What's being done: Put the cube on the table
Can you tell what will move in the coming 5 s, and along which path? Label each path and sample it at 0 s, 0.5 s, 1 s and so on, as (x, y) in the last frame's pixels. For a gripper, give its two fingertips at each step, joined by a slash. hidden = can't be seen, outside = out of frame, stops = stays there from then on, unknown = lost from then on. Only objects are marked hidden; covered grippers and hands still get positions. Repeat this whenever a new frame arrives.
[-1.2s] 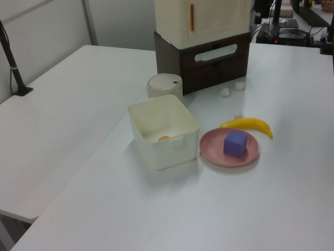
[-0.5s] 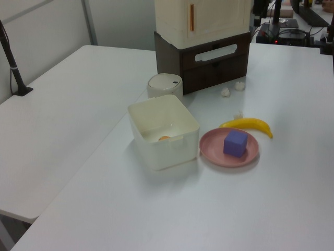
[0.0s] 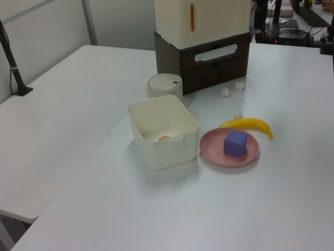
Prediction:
purple cube: (235, 143) (235, 143) (235, 143) (235, 143) (235, 144) (233, 142) (227, 122) (224, 105) (222, 101) (216, 106) (216, 106)
black robot gripper: (258, 41)/(261, 33) (250, 75)/(253, 63) (243, 101)/(250, 87) (232, 142)/(241, 127) (233, 149)/(241, 135) (229, 146)/(237, 133) (222, 126)/(232, 115) (218, 106)/(232, 99) (216, 98)/(235, 94) (215, 90)/(238, 88) (233, 57)/(255, 56)

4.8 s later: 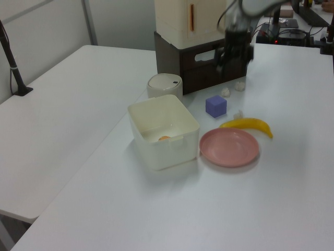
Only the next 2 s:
black robot gripper: (220, 74)/(244, 71) (254, 29)/(272, 32) (261, 16)/(276, 20) (261, 11)/(277, 11) (254, 17)/(269, 15)

